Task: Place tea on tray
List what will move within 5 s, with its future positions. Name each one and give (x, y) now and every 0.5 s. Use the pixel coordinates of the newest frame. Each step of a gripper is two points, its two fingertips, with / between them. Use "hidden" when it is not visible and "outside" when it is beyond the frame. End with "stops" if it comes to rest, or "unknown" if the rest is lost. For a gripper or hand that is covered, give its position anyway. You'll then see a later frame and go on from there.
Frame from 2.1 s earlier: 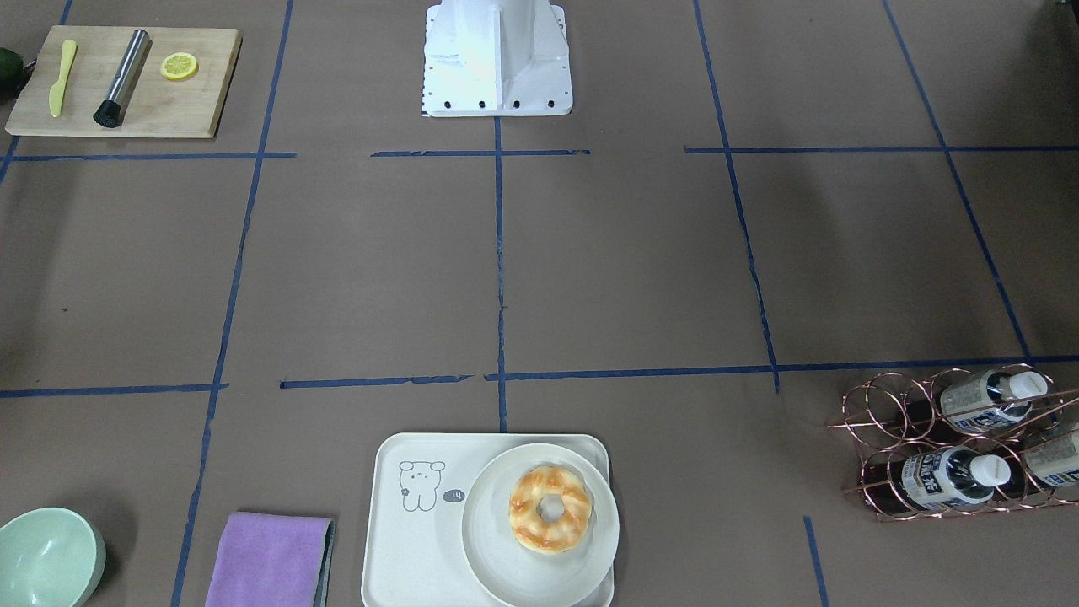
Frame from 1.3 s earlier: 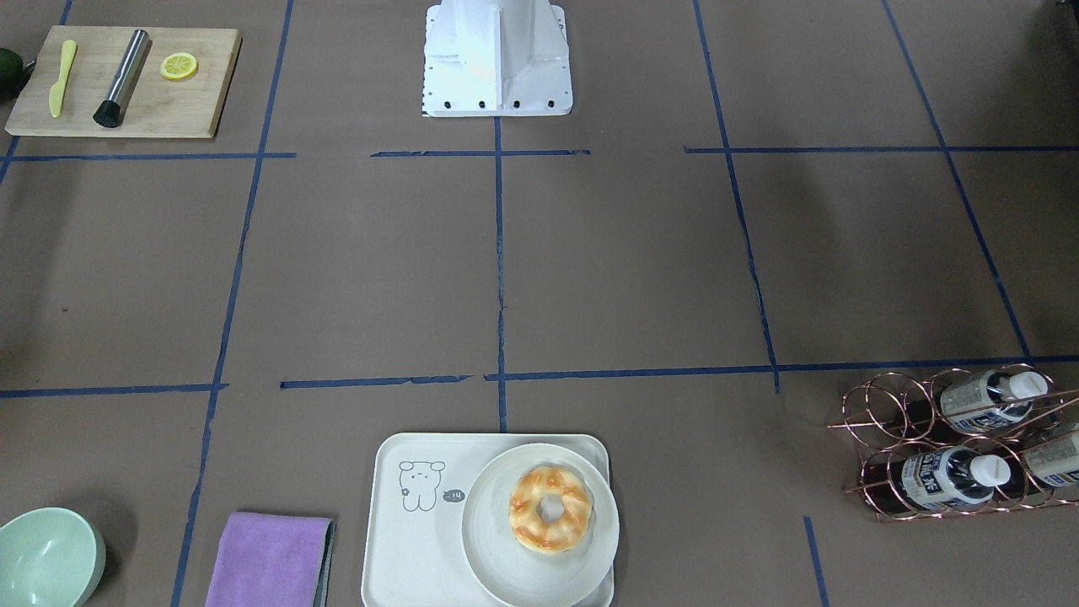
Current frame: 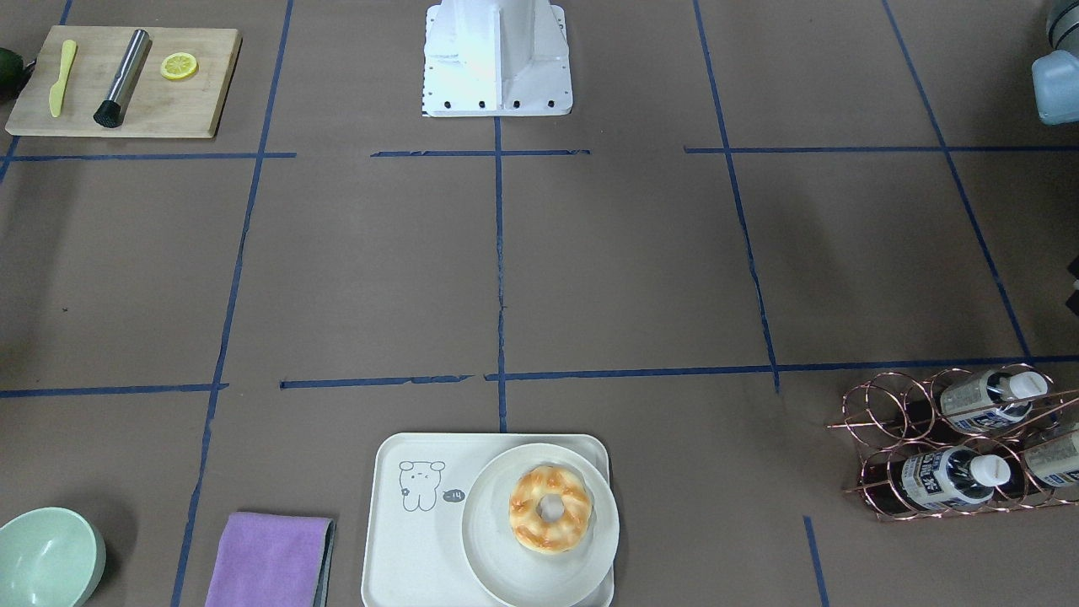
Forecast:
robot's left gripper: outside/(1075, 309) outside/(1022, 344) (1074, 358)/(998, 360) (1073, 379)/(999, 379) (1076, 386)/(1003, 388) (1066, 387)/(995, 389) (1061, 388)/(994, 390) (1052, 388)/(990, 390) (1044, 391)/(990, 391) stops

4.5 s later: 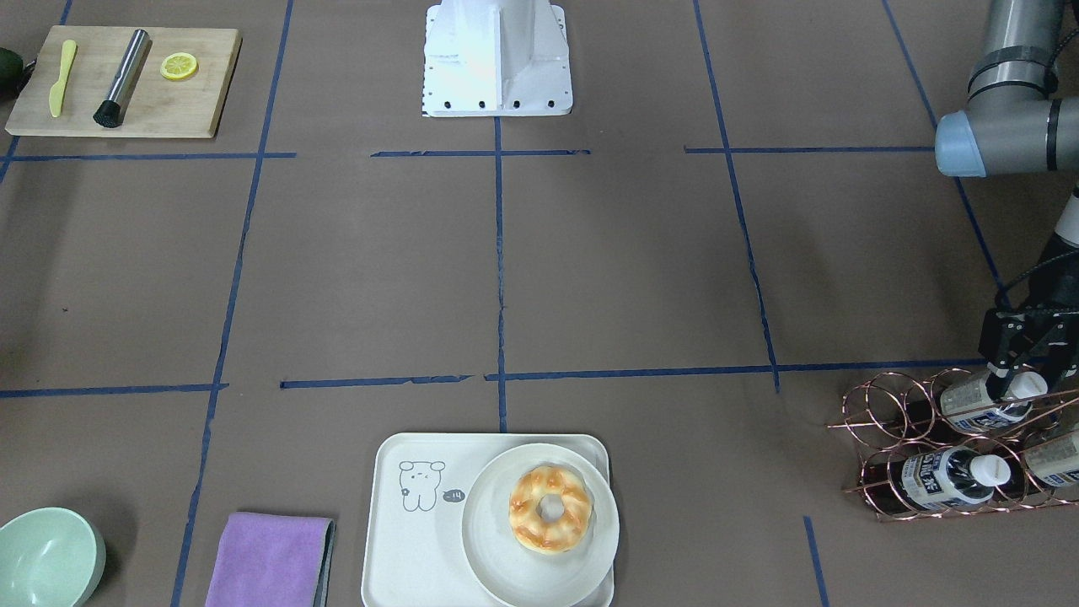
dark tea bottle with white cap: (973, 403) (973, 403) (973, 403) (974, 401) (983, 390) (974, 370) (944, 337) (914, 305) (836, 284) (659, 287) (570, 289)
robot's left gripper: (1037, 392)/(993, 392) (1039, 392)/(994, 392) (1038, 392)/(996, 393) (1031, 394)/(1005, 394) (1041, 386)/(1015, 385) (1067, 358)/(1041, 357) outside/(1069, 330) (1077, 273)/(1048, 273) (900, 252)/(871, 251) (676, 247)/(648, 249) (558, 266)/(531, 269)

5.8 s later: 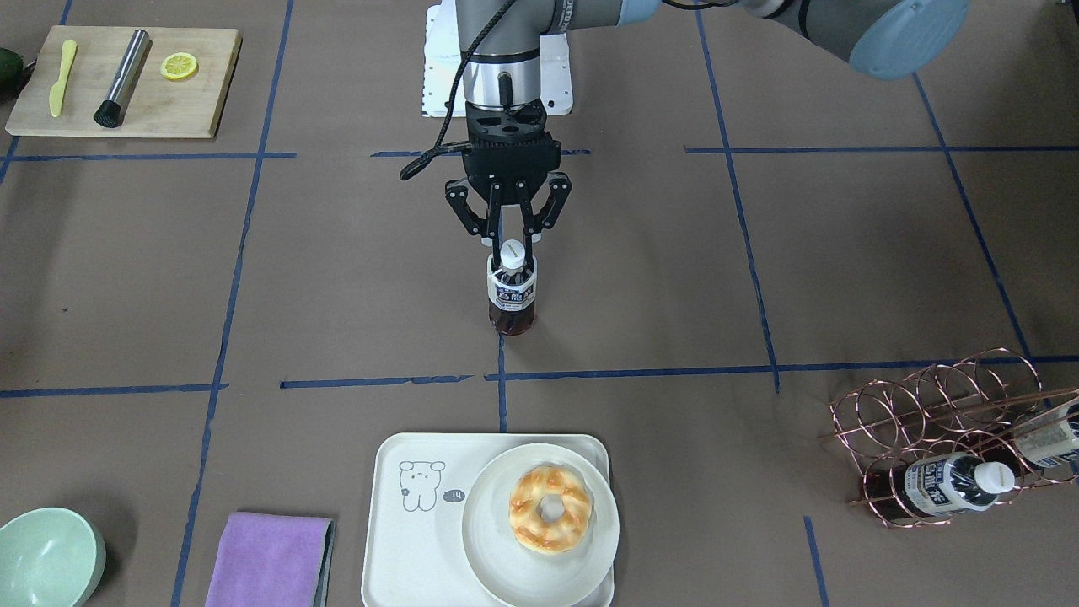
robot's left gripper: (524, 258)/(498, 260) (519, 254)/(493, 256) (527, 251)/(488, 254) (544, 225)/(479, 226) (664, 201)/(587, 200) (885, 199)/(802, 200) outside/(1060, 153) outside outside stops
robot's right gripper: outside outside outside outside outside outside (160, 195)/(87, 215) (340, 162)/(261, 175) (467, 151)/(389, 159) (535, 194)/(456, 197) (550, 242)/(477, 245)

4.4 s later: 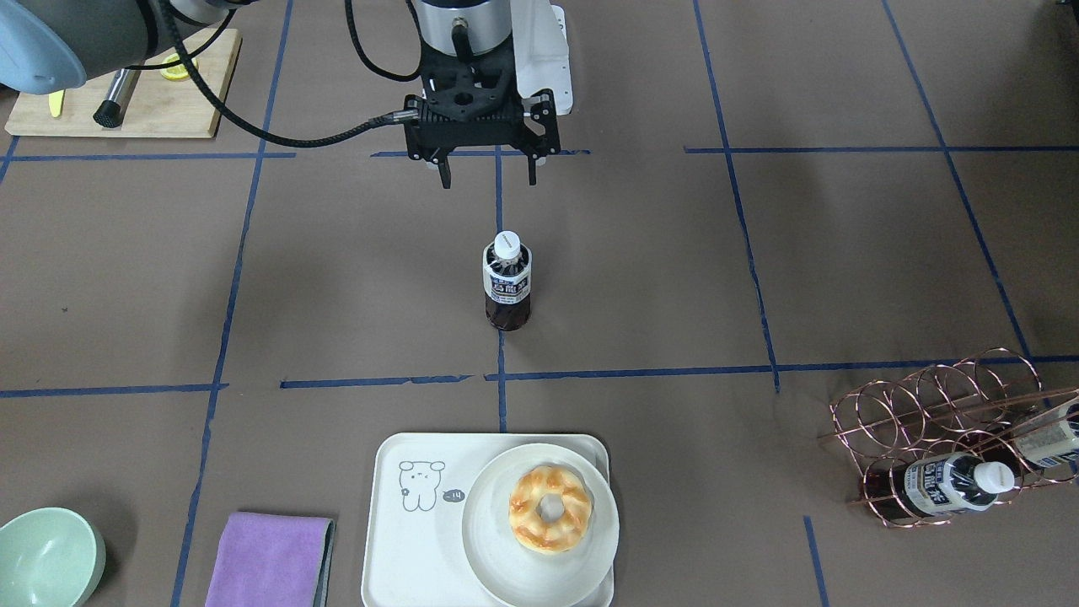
dark tea bottle with white cap: (507, 282) (507, 282) (507, 282) (507, 282) (507, 282) (507, 282) (507, 281) (499, 279) (477, 312) (425, 420) (393, 490)
robot's right gripper: (530, 184)/(451, 188) (550, 236)/(475, 239) (543, 252)/(483, 255) (530, 256)/(481, 258) (530, 255)/(484, 257) (529, 255)/(483, 257) (521, 256)/(495, 257) (519, 236)/(492, 238) (473, 278)/(441, 278) (415, 421)/(380, 422) (377, 495)/(342, 496)

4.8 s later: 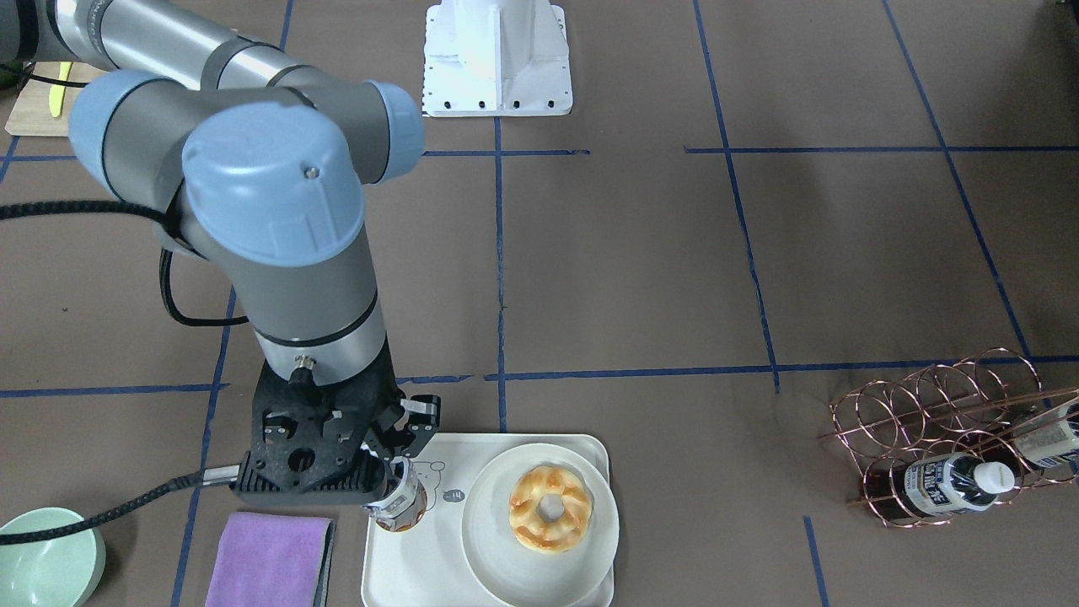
dark tea bottle with white cap: (391, 492) (398, 485) (404, 477) stops
robot's right gripper: (381, 488)/(345, 489) (390, 486)/(357, 488) (409, 470)/(376, 472) (411, 467)/(379, 469) (413, 466)/(380, 467) (423, 462)/(376, 465) (449, 450)/(366, 457) (335, 429)/(236, 445) (129, 340)/(26, 365) outside outside

